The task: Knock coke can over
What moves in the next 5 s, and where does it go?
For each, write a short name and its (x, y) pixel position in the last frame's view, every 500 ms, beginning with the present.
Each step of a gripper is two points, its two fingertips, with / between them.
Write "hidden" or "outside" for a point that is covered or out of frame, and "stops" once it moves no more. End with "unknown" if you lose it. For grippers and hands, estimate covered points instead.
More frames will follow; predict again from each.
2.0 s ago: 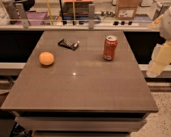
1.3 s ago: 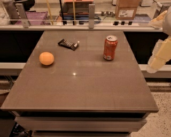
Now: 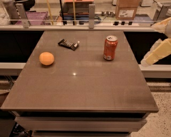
robot gripper: (143, 64)/(152, 26) (142, 62)/(152, 28) (138, 61)/(150, 28) (132, 60)/(145, 28) (130, 59)/(143, 28) (125, 59)/(140, 30) (118, 58)/(134, 33) (114, 57)/(130, 34) (111, 56)/(126, 34) (108, 56)/(123, 35) (106, 55)/(120, 36)

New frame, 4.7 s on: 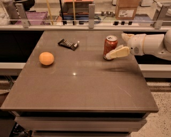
red coke can: (110, 48) (110, 48) (110, 48) (109, 48) (108, 48) (108, 48) (109, 47) (112, 47) (115, 47) (116, 47) (118, 48)
robot gripper: (107, 56)/(122, 35) (106, 54)/(118, 37) (105, 52)/(114, 39) (105, 50)/(111, 41) (104, 50)/(111, 41) (104, 50)/(110, 41) (106, 49)/(111, 40) (108, 48)/(113, 39) (110, 49)/(114, 40) (112, 50)/(115, 41) (114, 51)/(117, 42)

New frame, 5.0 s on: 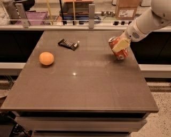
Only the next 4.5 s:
red coke can: (118, 48) (122, 49) (125, 50) (123, 52) (121, 53) (118, 54) (116, 55) stops
robot gripper: (114, 51)/(117, 42) (117, 52)/(119, 43) (120, 53)/(122, 44) (118, 55)/(120, 47) (117, 58)/(119, 49) (114, 59)/(116, 50) (111, 59)/(114, 51) stops

